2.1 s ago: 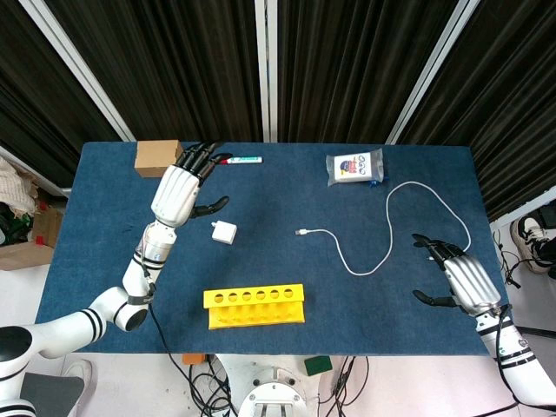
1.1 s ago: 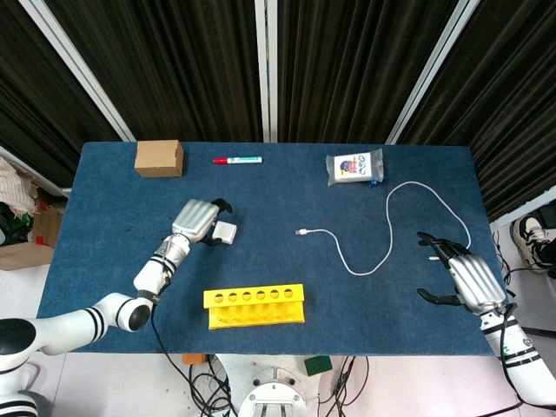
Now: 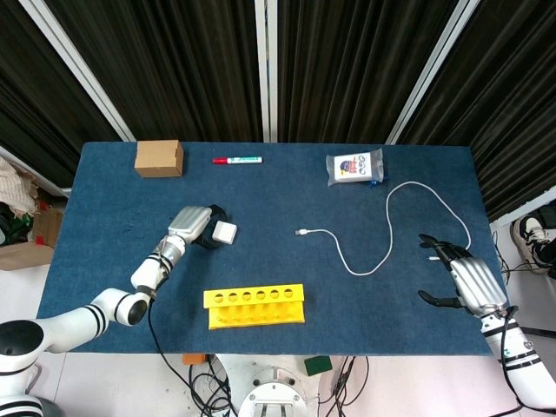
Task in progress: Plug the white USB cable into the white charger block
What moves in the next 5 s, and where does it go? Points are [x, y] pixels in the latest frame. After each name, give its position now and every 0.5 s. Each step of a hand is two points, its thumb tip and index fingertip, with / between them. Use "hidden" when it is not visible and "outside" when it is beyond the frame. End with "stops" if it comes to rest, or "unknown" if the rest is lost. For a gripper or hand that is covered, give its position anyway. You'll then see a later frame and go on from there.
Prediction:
white charger block: [224, 232] [224, 230] [234, 230] [244, 231] [247, 231] [246, 233] [242, 234] [242, 234] [241, 231] [240, 223] [244, 221]
left robot hand: [220, 244]/[227, 221] [223, 241]/[224, 219] [232, 242]/[233, 219] [241, 244]/[242, 220] [244, 244]/[245, 221] [243, 245]/[244, 222] [240, 246]/[240, 222] [239, 246]/[240, 222] [238, 243]/[239, 220] [237, 236]/[238, 213] [242, 234]/[243, 209]
right robot hand: [419, 292]/[420, 235] [417, 292]/[418, 235] [381, 264]/[377, 217] [337, 239]/[330, 206] [312, 237]/[308, 214] [306, 236]/[302, 212] [303, 236]/[299, 214] [302, 236]/[298, 215] [301, 233]/[298, 216] [302, 226]/[300, 217] [304, 226]/[301, 217]

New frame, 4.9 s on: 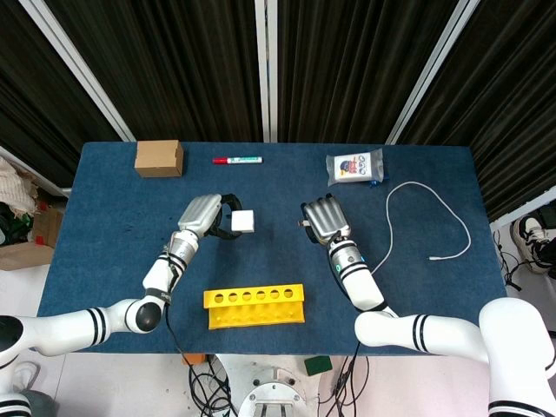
white charger block: [242, 221] [253, 220] [256, 221] [257, 222] [258, 222] [257, 221] [257, 221] [256, 221] [249, 221] [239, 221] [234, 222]
white USB cable: [391, 229] [390, 229] [386, 228] [384, 228] [384, 227] [383, 227] [383, 227] [382, 226] [381, 225] [378, 224] [376, 223]
left robot hand: [240, 234]/[241, 209] [248, 234]/[251, 208] [252, 234]/[254, 209] [254, 235]/[256, 210] [254, 235]/[257, 210] [254, 234]/[256, 210] [254, 233]/[256, 209] [253, 233]/[255, 209] [244, 234]/[248, 208] [233, 234]/[240, 208] [198, 225]/[203, 193]
right robot hand: [306, 226]/[303, 217] [296, 228]/[294, 218] [283, 224]/[280, 216] [277, 225]/[274, 216] [276, 225]/[273, 216] [274, 226]/[272, 216] [274, 226]/[270, 211] [275, 227]/[268, 200] [291, 236]/[280, 186] [320, 236]/[312, 180] [370, 242]/[369, 184]

